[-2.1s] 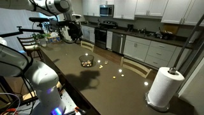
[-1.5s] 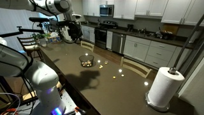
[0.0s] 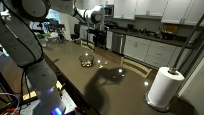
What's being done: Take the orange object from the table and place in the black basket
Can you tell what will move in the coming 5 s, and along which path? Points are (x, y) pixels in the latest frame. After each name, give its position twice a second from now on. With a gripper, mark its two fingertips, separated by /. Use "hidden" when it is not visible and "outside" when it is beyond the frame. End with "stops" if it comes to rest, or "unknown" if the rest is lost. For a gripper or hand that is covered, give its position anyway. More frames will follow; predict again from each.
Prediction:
gripper: (102, 49)/(96, 46) (108, 54)/(102, 51) (109, 57)/(103, 54) (110, 60)/(105, 57) (115, 65)/(109, 61) (116, 73)/(110, 68) (113, 79)/(109, 74) (114, 77)/(111, 75) (115, 78)/(111, 74) (116, 78)/(111, 73) (118, 78)/(113, 74)

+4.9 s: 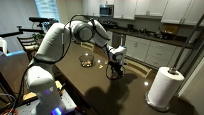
small orange object: (114, 77) (114, 77) (114, 77) (114, 77) (114, 77) (114, 77) (114, 77) (113, 72) (108, 65) (102, 61) (98, 59)
gripper: (118, 78)/(112, 73) (118, 78)/(112, 74) (118, 79)/(112, 75) (117, 78)/(114, 76) (115, 79)/(113, 77) (115, 79)/(113, 77) (114, 78)/(114, 78) (113, 73)/(113, 73) (108, 67)/(108, 66) (102, 62)/(102, 62) (98, 60)/(98, 60)

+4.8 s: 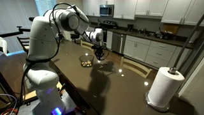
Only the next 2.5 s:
small orange object: (99, 59) (95, 58) (91, 58) (88, 57) (87, 60) (87, 63)
gripper: (100, 60)/(99, 60) (95, 59)/(95, 59) (90, 58)/(90, 58) (87, 58)/(86, 58) (87, 56)/(87, 57) (91, 56)/(87, 56)

